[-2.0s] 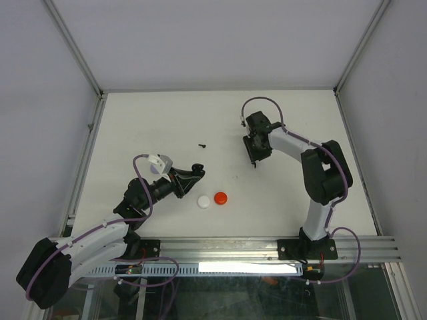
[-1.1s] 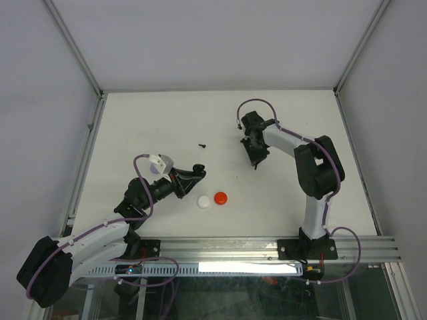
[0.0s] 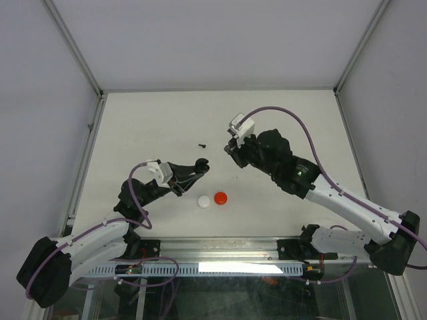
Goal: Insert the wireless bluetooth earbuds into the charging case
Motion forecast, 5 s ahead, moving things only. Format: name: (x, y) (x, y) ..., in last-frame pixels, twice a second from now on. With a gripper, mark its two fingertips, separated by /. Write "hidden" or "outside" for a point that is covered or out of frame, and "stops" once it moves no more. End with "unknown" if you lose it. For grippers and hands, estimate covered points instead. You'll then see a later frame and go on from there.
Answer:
black round charging case: (202, 165) (203, 164) (203, 163) (202, 162) (202, 161) (201, 162) (201, 163) (200, 163) (199, 163) (198, 162) (196, 159)
black earbud: (228, 150) (210, 160) (205, 163) (205, 164) (205, 164) hidden hidden hidden hidden hidden hidden
robot's right gripper: (226, 147)/(228, 145) (210, 159)/(212, 156) (204, 160)/(206, 157) (202, 162)/(204, 159) (202, 162)/(204, 159) (201, 164)/(203, 160) (201, 172)/(204, 164) (206, 172)/(214, 154) (202, 169)/(214, 150) (206, 164)/(220, 147) (213, 159)/(228, 143)

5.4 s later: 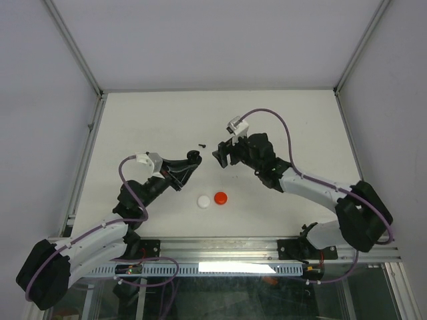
black round charging case: (194, 157) (186, 158) (181, 158) (180, 158) (180, 158) (181, 158) (181, 158) (182, 158) (183, 158) stops
black earbud: (202, 145) (202, 145) (202, 145) (202, 145) hidden hidden hidden (232, 169) stops
robot's left gripper: (193, 160)/(196, 163) (182, 160)/(185, 161) (179, 162)/(183, 163) (179, 161)/(182, 163) (180, 161)/(183, 163) (180, 162)/(184, 163) (180, 160)/(184, 162) (181, 161)/(184, 162) (182, 161)/(185, 163) stops
robot's right gripper: (213, 152)/(226, 143) (206, 148)/(215, 141) (199, 146)/(205, 142) (203, 146)/(204, 144) (225, 168)/(227, 166) (229, 174)/(235, 169) (234, 170)/(240, 165) (237, 167)/(245, 163) (232, 161)/(240, 158) (231, 167)/(237, 165) (229, 167)/(234, 166)

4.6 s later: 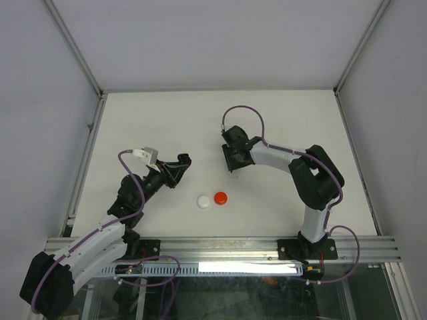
black round charging case: (184, 159) (185, 160) (187, 160) (193, 161) (197, 163) (197, 168) stops
black earbud: (232, 169) (232, 169) (232, 173) (226, 156) (213, 159) (207, 165) hidden hidden hidden hidden hidden
robot's left gripper: (183, 163)/(186, 164) (184, 163)/(187, 165) (186, 163)/(189, 164) (191, 163)/(194, 166) (195, 165)/(197, 170) (197, 169)/(199, 174) stops
robot's right gripper: (230, 168)/(236, 166) (230, 167)/(234, 166) (232, 169)/(234, 168) (225, 150)/(227, 149) (211, 153)/(213, 151) (201, 164)/(202, 161) (193, 167)/(194, 164) (194, 166)/(195, 163) (193, 169)/(194, 166) (191, 173)/(195, 165) (198, 167)/(204, 154)

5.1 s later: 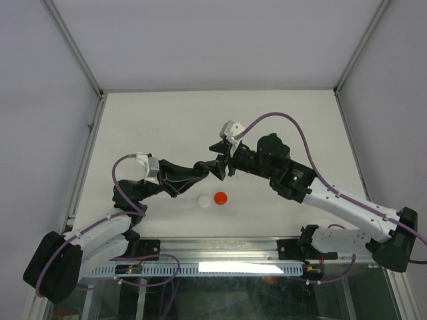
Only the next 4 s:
black round charging case: (201, 169) (202, 171) (202, 172) (205, 172) (208, 177) (206, 180) stops
robot's left gripper: (200, 171)/(201, 176) (201, 172)/(202, 177) (201, 171)/(202, 176) (203, 171)/(205, 173) (206, 180)/(209, 179) (204, 183)/(210, 181) (175, 173)/(191, 168) (127, 159)/(149, 151) (105, 162)/(128, 155)
robot's right gripper: (200, 164)/(208, 149) (198, 172)/(202, 160) (203, 175)/(204, 164) (215, 162)/(223, 150) (240, 160)/(253, 151) (245, 159)/(261, 151) (259, 161)/(284, 155) (286, 155)/(314, 155) (300, 156)/(327, 158)

